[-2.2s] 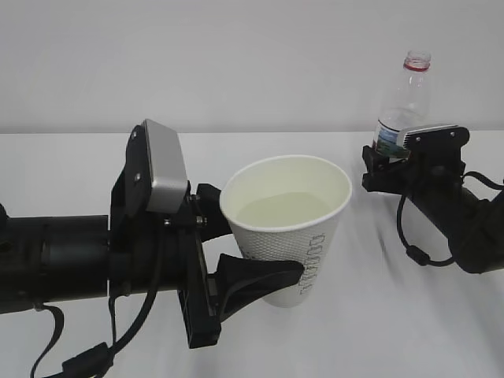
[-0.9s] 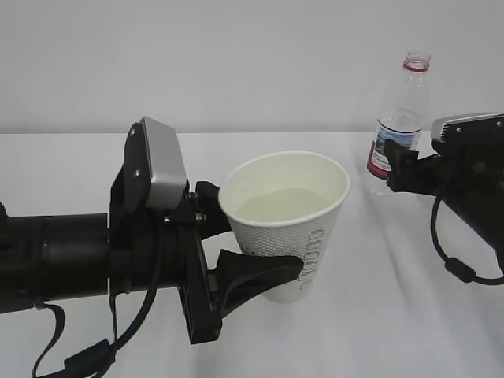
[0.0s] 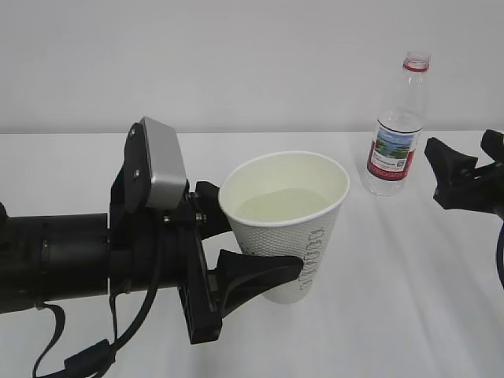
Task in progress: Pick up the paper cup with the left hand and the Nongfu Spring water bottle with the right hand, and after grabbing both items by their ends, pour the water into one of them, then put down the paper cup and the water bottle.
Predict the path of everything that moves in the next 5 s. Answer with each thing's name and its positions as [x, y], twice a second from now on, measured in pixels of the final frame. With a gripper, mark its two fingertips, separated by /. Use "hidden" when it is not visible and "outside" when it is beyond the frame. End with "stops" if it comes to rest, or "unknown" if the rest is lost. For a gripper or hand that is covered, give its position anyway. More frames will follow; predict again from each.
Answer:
white paper cup: [284, 221] [284, 221] [279, 207] [262, 173] [237, 151] [206, 135] [166, 119] [117, 104] [75, 96] [49, 94] [38, 106]
robot's left gripper: [278, 221]/[298, 265] [278, 221]/[298, 265] [276, 214]/[297, 256] [258, 178]/[283, 212] [233, 158]/[261, 184] [204, 142]/[232, 164] [164, 126]/[194, 143] [118, 113]/[149, 123] [75, 106]/[109, 111] [44, 102]/[78, 106] [38, 115]/[71, 117]
robot's right gripper: [433, 149]/[483, 141] [453, 162]/outside stops

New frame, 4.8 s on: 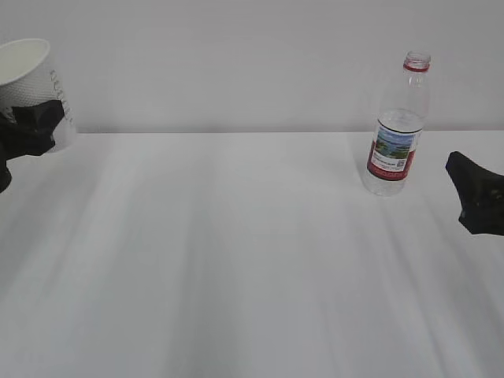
white paper cup: [34, 93] [45, 125] [57, 144] [65, 155] [70, 158] stops
robot's left gripper: [31, 103]/[65, 106] [49, 136]/[81, 137] [61, 152]/[91, 153] [67, 162]/[96, 163] [71, 165]/[102, 166] [70, 162]/[109, 165] [56, 174]/[98, 178] [33, 157]/[78, 162] outside/[49, 110] outside outside
robot's right gripper: [454, 163]/outside [454, 163]/outside [454, 163]/outside [454, 163]/outside [454, 163]/outside [454, 163]/outside [452, 163]/[502, 155] [454, 164]/outside [477, 145]/outside outside outside

